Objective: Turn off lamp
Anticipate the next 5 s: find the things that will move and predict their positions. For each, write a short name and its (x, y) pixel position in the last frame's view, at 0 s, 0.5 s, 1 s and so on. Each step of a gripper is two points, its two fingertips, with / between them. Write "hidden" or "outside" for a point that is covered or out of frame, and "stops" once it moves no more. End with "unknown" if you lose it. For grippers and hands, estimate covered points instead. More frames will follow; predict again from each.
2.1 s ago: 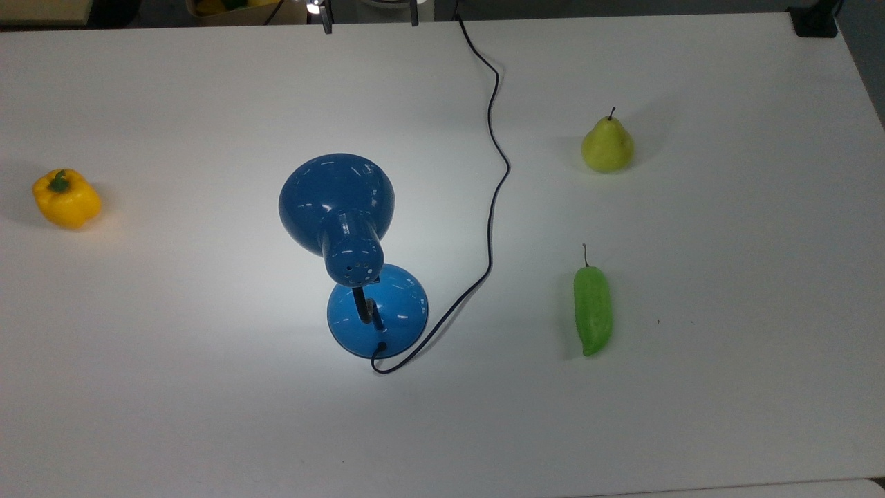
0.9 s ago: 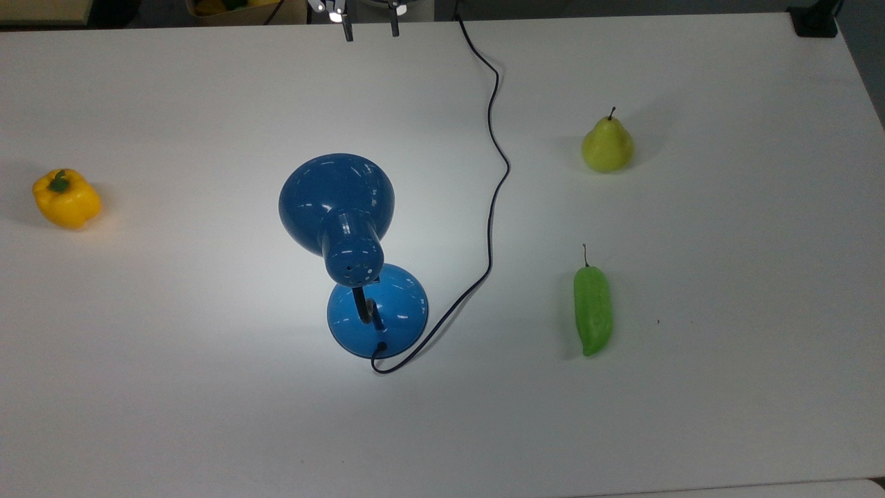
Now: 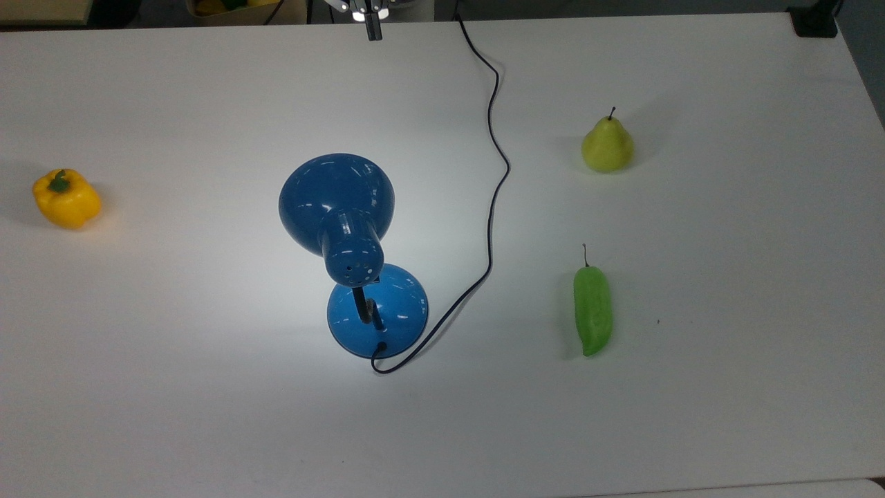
black two-finger robot gripper: (372, 40)/(379, 39) (381, 42)/(388, 40) (387, 59)/(394, 58) (391, 96)/(398, 95) (390, 137)/(397, 137) (382, 180)/(389, 180) (368, 214)/(375, 214) (363, 243)/(370, 243) (361, 262)/(368, 262) (362, 274)/(369, 274) (363, 276)/(370, 276)

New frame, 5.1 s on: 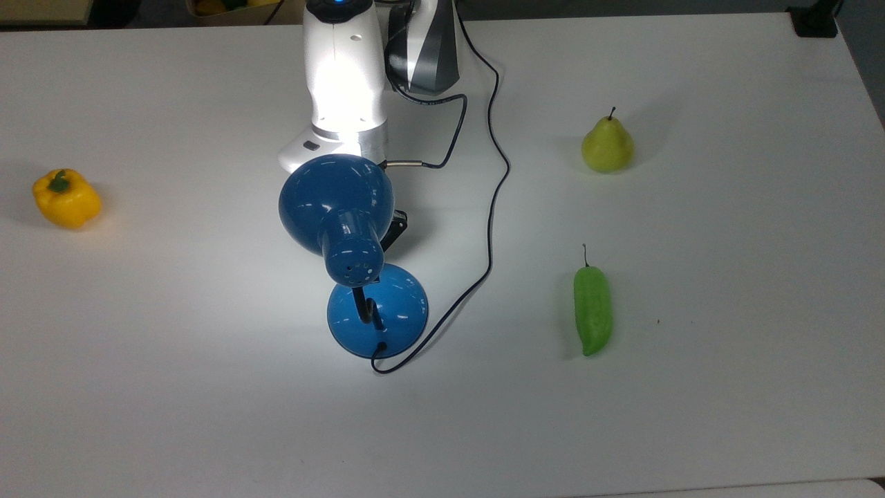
black two-finger robot gripper: (364, 277)/(371, 277) (368, 278)/(375, 278) (369, 279)/(376, 279) (372, 271)/(379, 271) (382, 229)/(388, 229) (381, 136)/(396, 134) (354, 65)/(407, 60) (335, 23)/(417, 17) (330, 15)/(417, 12) (322, 24)/(408, 19) (317, 30)/(402, 21)

